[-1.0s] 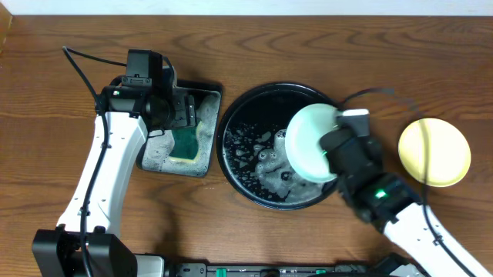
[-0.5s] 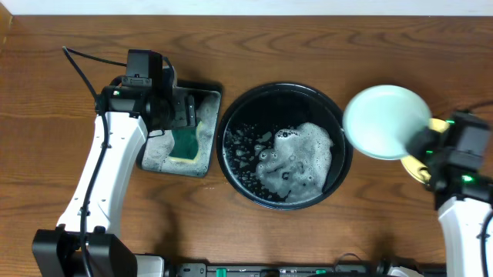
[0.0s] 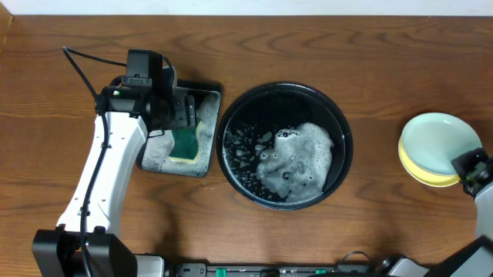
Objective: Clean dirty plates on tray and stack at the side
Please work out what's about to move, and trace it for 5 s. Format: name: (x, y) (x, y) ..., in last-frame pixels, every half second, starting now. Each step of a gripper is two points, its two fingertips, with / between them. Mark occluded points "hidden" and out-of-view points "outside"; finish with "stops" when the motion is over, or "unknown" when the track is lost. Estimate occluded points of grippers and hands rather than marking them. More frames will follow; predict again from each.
pale green plate: (441, 144) (431, 144) stops
robot's left gripper: (162, 118)/(193, 115) (162, 118)/(193, 115) (162, 118)/(193, 115) (162, 118)/(193, 115) (162, 118)/(193, 115) (162, 118)/(193, 115) (162, 118)/(193, 115) (162, 118)/(193, 115) (162, 118)/(193, 115) (152, 115)/(188, 115) (124, 132)/(161, 131)
robot's right gripper: (470, 170)/(470, 170) (451, 124)/(465, 141) (369, 139)/(386, 142) (323, 171)/(352, 155) (333, 166)/(369, 138) (339, 182)/(379, 159) (335, 172)/(374, 152) stops

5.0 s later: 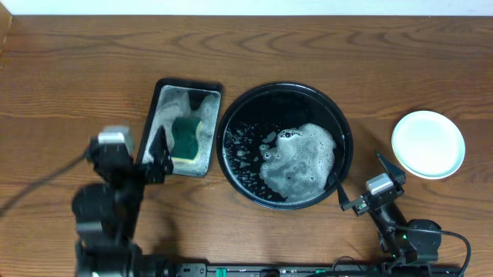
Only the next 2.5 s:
robot's left gripper: (124, 132)/(161, 131) (131, 150)/(166, 150) (139, 156)/(172, 155) stops

